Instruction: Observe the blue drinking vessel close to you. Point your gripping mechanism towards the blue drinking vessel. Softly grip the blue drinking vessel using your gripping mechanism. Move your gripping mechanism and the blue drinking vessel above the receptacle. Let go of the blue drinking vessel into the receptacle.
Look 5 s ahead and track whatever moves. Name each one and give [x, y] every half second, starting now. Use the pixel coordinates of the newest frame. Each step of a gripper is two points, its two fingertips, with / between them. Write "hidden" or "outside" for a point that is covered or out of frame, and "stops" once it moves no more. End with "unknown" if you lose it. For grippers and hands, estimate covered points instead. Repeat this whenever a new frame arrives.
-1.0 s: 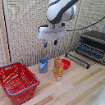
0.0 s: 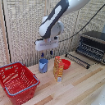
blue pitcher cup: [43, 66] [43, 66] [43, 66] [42, 64] [42, 57] [40, 48] [31, 52] [22, 56] [16, 63] [16, 75] [17, 83]
gripper: [51, 54]/[43, 56] [51, 60]/[44, 62] [51, 62]/[45, 64] [47, 61]/[47, 62] [47, 54]/[46, 54] [46, 43]/[46, 43] [40, 40]/[39, 40] [29, 46]/[29, 46] [21, 61]/[20, 61] [23, 72]/[23, 73] [21, 78]/[21, 78]

